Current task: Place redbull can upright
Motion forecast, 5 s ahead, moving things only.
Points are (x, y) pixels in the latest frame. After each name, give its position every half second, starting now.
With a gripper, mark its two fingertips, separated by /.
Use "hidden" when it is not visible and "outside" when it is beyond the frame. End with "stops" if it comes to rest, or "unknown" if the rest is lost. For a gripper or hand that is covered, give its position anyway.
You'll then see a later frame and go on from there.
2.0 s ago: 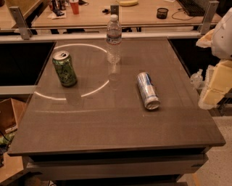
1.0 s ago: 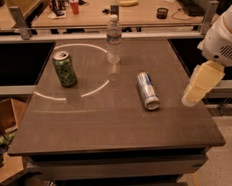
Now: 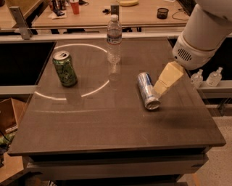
silver and blue Red Bull can: (148, 91) (148, 91) (148, 91) (148, 91) (148, 91) (148, 91) (148, 91) (152, 90) (155, 89) (158, 87) (158, 85)
robot gripper: (155, 94)/(199, 62) (150, 92)/(196, 70) (144, 87)/(191, 71) (137, 84)/(183, 69) (131, 82)/(176, 68) (132, 87)/(176, 69) (133, 91)/(176, 71) (139, 90)/(172, 74) (145, 88)/(168, 77) (148, 85)/(163, 76) (148, 82)/(160, 73)

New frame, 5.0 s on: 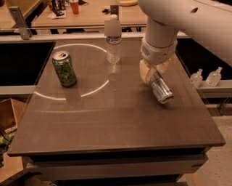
silver and blue Red Bull can: (158, 85) (155, 78) (146, 79) (140, 75) (144, 57) (142, 54) (140, 53) (137, 55) (135, 61) (134, 69) (135, 76)
robot gripper: (148, 82)/(160, 73) (144, 74)/(155, 66) (136, 75)/(145, 67) (132, 70)/(140, 62) (139, 52)/(149, 44) (137, 51)/(146, 40) (135, 52)/(144, 41) (133, 54)/(143, 43) (132, 61)/(141, 49) (132, 70)/(140, 56) (134, 77)/(141, 63)

